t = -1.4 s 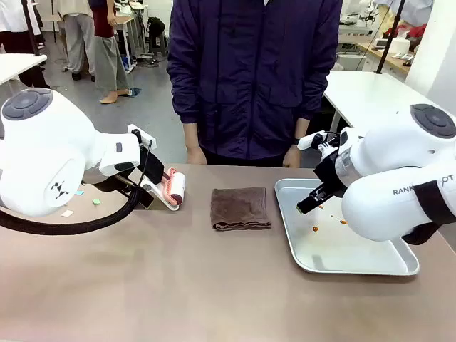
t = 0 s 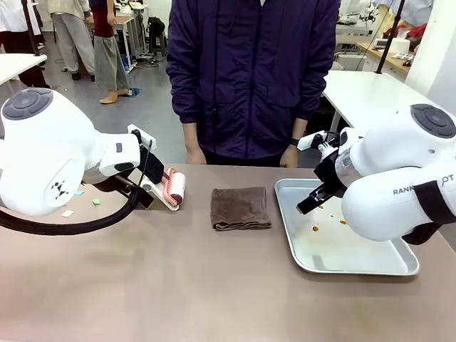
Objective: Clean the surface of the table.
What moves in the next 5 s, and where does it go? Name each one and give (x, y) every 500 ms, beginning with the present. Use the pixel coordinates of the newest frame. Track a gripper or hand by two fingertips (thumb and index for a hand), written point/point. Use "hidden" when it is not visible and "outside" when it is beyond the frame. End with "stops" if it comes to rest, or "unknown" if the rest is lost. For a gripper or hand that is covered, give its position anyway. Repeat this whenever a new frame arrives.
robot's left gripper: (148, 207)/(124, 191) (122, 203)/(97, 194) (32, 139)/(20, 160) outside outside outside (78, 114)/(68, 137) (132, 140)/(111, 153) (134, 153)/(112, 166) (135, 153)/(114, 166) (144, 143)/(122, 155)
robot's right gripper: (322, 194)/(299, 209) (344, 205)/(319, 211) (414, 186)/(407, 158) outside (453, 227)/outside (454, 226)/outside (384, 189)/(367, 169) (300, 203)/(275, 195) (281, 201)/(254, 192) (280, 201)/(253, 192) (275, 202)/(247, 196)

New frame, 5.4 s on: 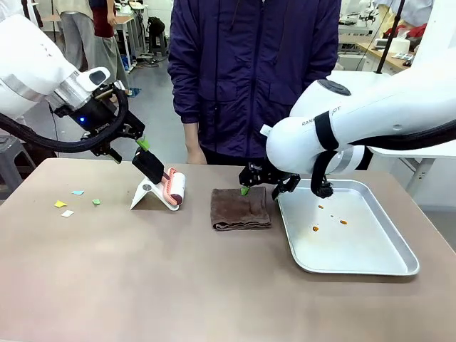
pink lint roller with black handle: (162, 177) (162, 177) (162, 177) (162, 177) (162, 177) (162, 177) (163, 175) (164, 164) (165, 152) (135, 138) (63, 138)
brown folded towel: (240, 209) (240, 209) (240, 209) (240, 209) (240, 209) (240, 209) (240, 209) (240, 207) (240, 204) (229, 169) (304, 179)
robot's left gripper: (148, 150)/(123, 161) (155, 155)/(131, 167) (157, 155)/(133, 167) (157, 158)/(135, 169) (155, 160)/(140, 168) (153, 160)/(147, 163) (153, 158)/(147, 161) (158, 151)/(153, 154) (152, 137)/(147, 141) (111, 123)/(109, 130) (28, 128)/(31, 137)
robot's right gripper: (272, 198)/(244, 193) (269, 202)/(240, 198) (266, 205)/(237, 201) (270, 211)/(241, 208) (257, 212)/(250, 211) (253, 211)/(246, 210) (251, 211)/(248, 210) (251, 210)/(248, 210) (249, 198)/(246, 198) (237, 161)/(235, 159) (318, 170)/(318, 167)

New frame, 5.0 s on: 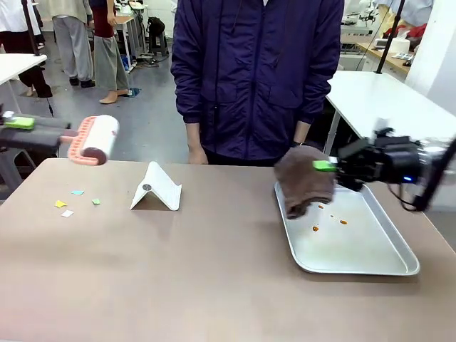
pink lint roller with black handle: (63, 138) (42, 152) (25, 166) (18, 174) stops
brown folded towel: (304, 179) (353, 182) (383, 183) (384, 182) (384, 182) (384, 182) (383, 183) (382, 184) (380, 190) (374, 201) (359, 211)
hand on the right: outside outside (280, 169)/(286, 175) (280, 169)/(286, 175) (280, 168)/(286, 174) (290, 139)/(298, 152) (296, 136)/(308, 153) (300, 142)/(316, 163) (303, 145)/(321, 168) (301, 145)/(319, 167) (294, 141)/(310, 162)
robot's left gripper: (28, 128)/(31, 137) outside outside outside stops
robot's right gripper: (318, 170)/(318, 167) (397, 168)/(399, 165) (396, 175)/(398, 172) (397, 174)/(399, 170) (397, 174)/(399, 170) (397, 174)/(399, 170) (397, 174)/(399, 170) (396, 174)/(398, 171) (388, 177)/(388, 175) (377, 200)/(374, 199) (358, 216)/(355, 215)

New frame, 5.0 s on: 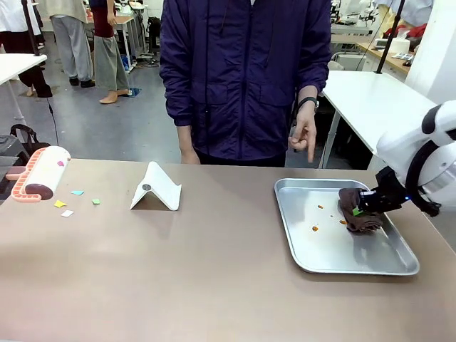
brown folded towel: (359, 211) (337, 214) (317, 220) (313, 223) (330, 215) (342, 213) (358, 208) (380, 197) (403, 186) (410, 179) (405, 180)
hand on the left: (199, 169)/(193, 175) (192, 170)/(185, 176) (184, 171)/(178, 179) (183, 174)/(177, 181) (192, 171)/(185, 178) (209, 170)/(202, 176) (218, 168)/(211, 175) (215, 168)/(208, 174) (211, 167)/(205, 173) (209, 166)/(202, 172) (207, 165)/(201, 172)
hand on the right: (294, 141)/(310, 162) (285, 156)/(297, 168) (279, 170)/(286, 176) (276, 173)/(283, 179) (281, 172)/(288, 178) (292, 171)/(298, 177) (296, 170)/(303, 176) (293, 169)/(299, 175) (289, 168)/(296, 174) (287, 167)/(293, 173) (285, 167)/(291, 173)
robot's right gripper: (358, 216)/(355, 215) (339, 213)/(337, 213) (315, 223)/(313, 222) (311, 227)/(309, 227) (335, 218)/(332, 218) (358, 218)/(356, 217) (351, 212)/(349, 210) (354, 175)/(354, 172) (401, 166)/(403, 163) (423, 169)/(425, 166) (417, 170)/(420, 166)

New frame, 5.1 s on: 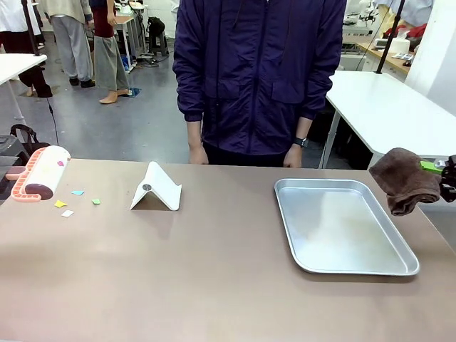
pink lint roller with black handle: (18, 174) (18, 174) (18, 175) (18, 182) (21, 195) (25, 204) (36, 203) (55, 199) (73, 194) (75, 182) (38, 172)
yellow paper scrap: (61, 204) (61, 204) (61, 204) (61, 204) (61, 204) (61, 204) (61, 204) hidden hidden hidden (71, 166)
robot's left gripper: outside outside outside outside outside outside (4, 195)/outside (30, 190)/(26, 196) (59, 185)/(55, 191) (61, 181)/(58, 187) (9, 159)/(10, 167)

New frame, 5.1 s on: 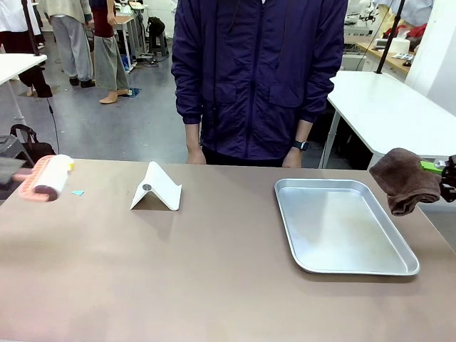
pink lint roller with black handle: (26, 175) hidden hidden hidden (4, 182) (40, 180) (38, 184) (41, 184) (56, 179) (75, 170) (48, 141)
yellow paper scrap: (71, 166) (1, 193) hidden hidden (41, 172) hidden (64, 178) hidden hidden (95, 162) hidden
blue paper scrap: (78, 192) (78, 192) (78, 192) (78, 192) (78, 192) (78, 192) (76, 192) (77, 192) (84, 185) (94, 173) hidden
hand on the left: (205, 167)/(199, 174) (204, 167)/(198, 174) (205, 167)/(199, 174) (205, 167)/(199, 174) (204, 167)/(198, 174) (205, 167)/(199, 174) (206, 167)/(200, 173) (208, 166)/(201, 173) (210, 165)/(204, 172) (213, 164)/(207, 171) (215, 164)/(209, 171)
robot's left gripper: outside outside outside outside outside (12, 172)/(9, 178) (14, 175)/(10, 182) (14, 177)/(10, 183) (37, 171)/(33, 177) (60, 163)/(55, 169) (25, 126)/(25, 135)

